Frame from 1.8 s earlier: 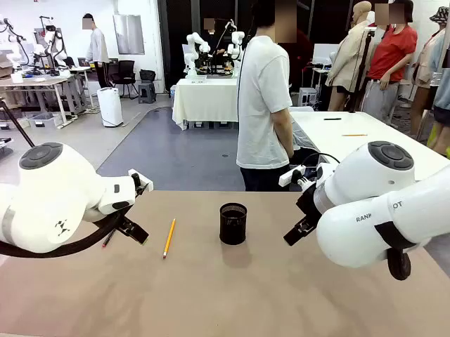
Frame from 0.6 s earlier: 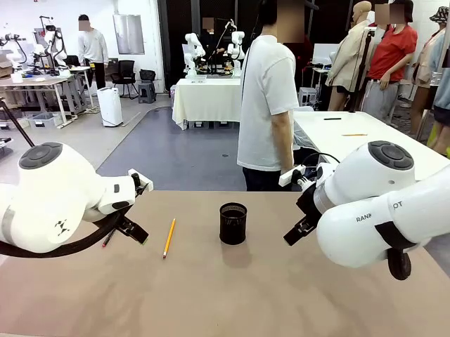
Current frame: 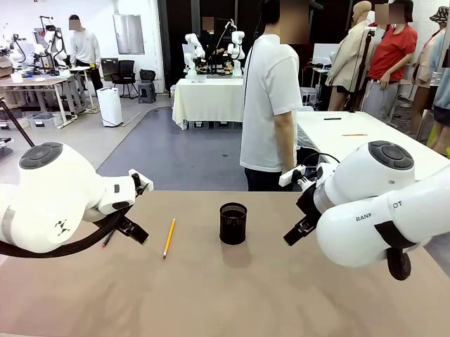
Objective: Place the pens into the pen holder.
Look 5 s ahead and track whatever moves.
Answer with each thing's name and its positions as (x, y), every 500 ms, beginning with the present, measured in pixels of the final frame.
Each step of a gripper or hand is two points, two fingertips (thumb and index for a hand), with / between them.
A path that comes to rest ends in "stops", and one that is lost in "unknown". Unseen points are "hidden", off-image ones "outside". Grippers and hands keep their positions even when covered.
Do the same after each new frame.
robot's left gripper: (144, 243)/(121, 228) (153, 245)/(133, 229) (132, 215)/(117, 199) (100, 171)/(86, 152) (82, 149)/(66, 135) (94, 144)/(80, 132) (96, 144)/(82, 132) (98, 144)/(84, 132) (98, 143)/(83, 132) (103, 172)/(85, 161) (126, 205)/(102, 195)
robot's right gripper: (308, 226)/(286, 242) (293, 227)/(271, 239) (307, 190)/(289, 201) (340, 158)/(330, 168) (372, 132)/(369, 144) (387, 129)/(386, 140) stops

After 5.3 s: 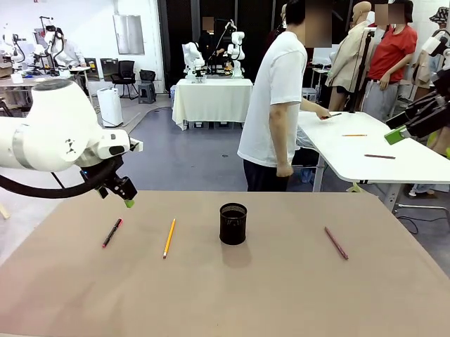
yellow pencil: (169, 238) (169, 238) (169, 238) (169, 238) (169, 238) (168, 238) (164, 237) (172, 215) (183, 186) (192, 181) (220, 179)
yellow pencil: (354, 135) (354, 135) (354, 135) (354, 135) (353, 132) (321, 121) (312, 116) hidden hidden (305, 111) (301, 113)
black pen with red cap: (332, 116) (321, 119) (315, 123) (313, 127) (316, 130) (318, 124) (310, 117) hidden hidden (306, 111) (300, 114)
reddish-brown pen: (380, 156) (380, 156) (380, 156) (380, 156) (380, 156) (380, 156) (380, 156) (367, 145) (352, 131) (307, 112) hidden
hand on the left: (292, 171)/(289, 176) (317, 120)/(322, 124) (311, 123)/(315, 127) (310, 128)/(313, 131) (314, 130)/(318, 133) (320, 122)/(324, 126) (347, 137)/(351, 135) (350, 135)/(353, 135) (347, 130)/(350, 133) (309, 111)/(312, 115) (304, 113)/(307, 117)
hand on the right: (324, 118)/(331, 117) (312, 117)/(316, 117) (309, 119)/(313, 121) (345, 130)/(350, 131) (350, 133)/(356, 132) (320, 119)/(323, 114) (311, 115)/(315, 116) outside outside (305, 107)/(309, 110) (303, 109)/(307, 110)
robot's left gripper: (129, 205)/(105, 196) (131, 212)/(105, 203) (155, 220)/(128, 215) (174, 228)/(147, 226) (178, 233)/(153, 232) (172, 233)/(161, 232) (167, 233)/(164, 233) (172, 208)/(170, 208) (189, 169)/(188, 169) (193, 172)/(191, 172) (227, 170)/(227, 170)

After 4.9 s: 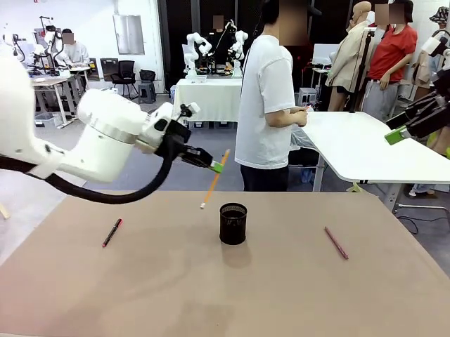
yellow pencil: (216, 178) (238, 183) (240, 178) (240, 179) (237, 185) (239, 204) (238, 212) stops
yellow pencil: (301, 112) (299, 114) (297, 114) hidden hidden hidden hidden (234, 165) (222, 204) (227, 217) (227, 217)
black pen with red cap: (300, 114) (300, 114) (299, 114) (293, 117) (285, 123) (279, 129) (286, 137) (290, 143) (280, 143) (264, 142) (240, 152)
hand on the left: (304, 112)/(307, 116) (303, 118)/(306, 121) (305, 114)/(308, 117) (298, 116)/(302, 119) (286, 121)/(290, 124) (276, 127)/(281, 131) (262, 134)/(266, 138) (228, 153)/(228, 159) (213, 181)/(209, 190) (229, 170)/(225, 179) (238, 146)/(239, 150)
hand on the right: (303, 108)/(307, 110) (304, 111)/(308, 111) (302, 110)/(306, 111) (294, 112)/(299, 116) (283, 117)/(288, 122) (279, 126)/(279, 133) (287, 135)/(283, 143) (289, 141)/(285, 149) (281, 140)/(278, 148) (265, 140)/(261, 148) (253, 147)/(250, 153)
robot's left gripper: (219, 169)/(218, 169) (243, 176)/(242, 175) (246, 165)/(245, 164) (238, 178)/(237, 178) (239, 179)/(238, 179) (239, 181)/(236, 178) (226, 179)/(221, 173) (193, 182)/(188, 174) (166, 156)/(157, 145) (125, 157)/(102, 147) (123, 160)/(99, 151)

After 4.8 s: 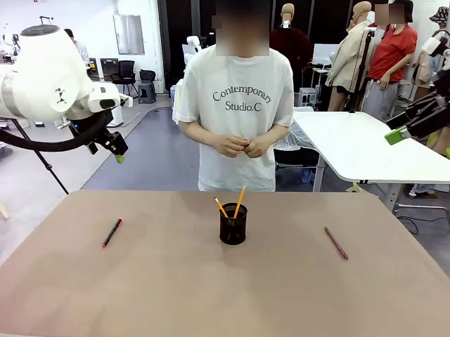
black pen with red cap: (112, 232) (112, 232) (112, 232) (112, 232) (112, 232) (112, 232) (112, 232) (111, 232) (110, 232) (116, 213) (124, 189)
black pen with red cap: (247, 143) (229, 164) (224, 196) (231, 218) (233, 220) stops
reddish-brown pen: hidden hidden (270, 159) (256, 157) (243, 159) (219, 179) (230, 218) stops
hand on the left: (247, 140)/(249, 144) (225, 155)/(223, 158) (218, 176)/(212, 180) (235, 171)/(229, 176) (246, 157)/(243, 162) (212, 165)/(209, 168) (221, 181)/(213, 183) outside outside outside outside
hand on the right: (248, 143)/(245, 150) (261, 152)/(257, 159) (266, 156)/(262, 162) (257, 153)/(251, 160) (247, 157)/(242, 164) (281, 178)/(284, 186) (279, 187)/(282, 193) outside outside outside outside
robot's left gripper: (120, 162)/(95, 152) (124, 159)/(100, 150) (118, 170)/(93, 161) (112, 200)/(86, 193) (115, 207)/(88, 202) (123, 221)/(97, 217) (125, 226)/(99, 223) (122, 229)/(104, 226) (116, 230)/(110, 229) (119, 224)/(115, 224) (135, 190)/(133, 190)

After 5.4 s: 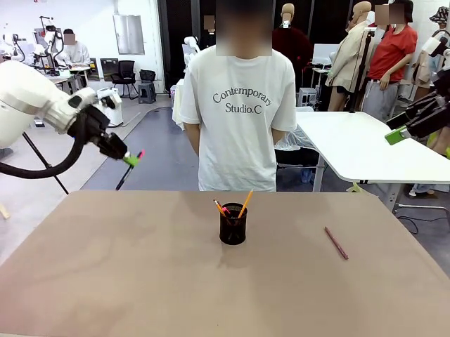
black pen with red cap: (130, 170) (123, 136) (112, 132) (112, 134) (118, 134) (148, 140) (175, 144) (201, 148) (216, 158) (228, 170) (233, 181)
robot's left gripper: (136, 162)/(135, 163) (126, 128)/(126, 128) (112, 123)/(112, 122) (115, 127)/(115, 125) (115, 126)/(115, 125) (149, 134)/(149, 132) (190, 143)/(189, 140) (209, 145)/(209, 142) (209, 146)/(208, 143) (227, 165)/(226, 162) (240, 180)/(239, 177)

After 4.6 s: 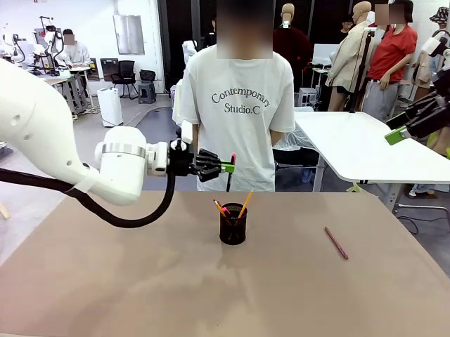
black pen with red cap: (231, 173) (234, 182) (236, 196) (237, 221) stops
robot's left gripper: (232, 168)/(231, 165) (240, 181)/(239, 179) (239, 188)/(239, 186) (240, 191)/(239, 183) (237, 195)/(236, 179) (235, 193)/(233, 176) (235, 193)/(233, 176) (229, 194)/(229, 178) (192, 176)/(196, 161) (164, 160)/(165, 143) (142, 150)/(145, 136)

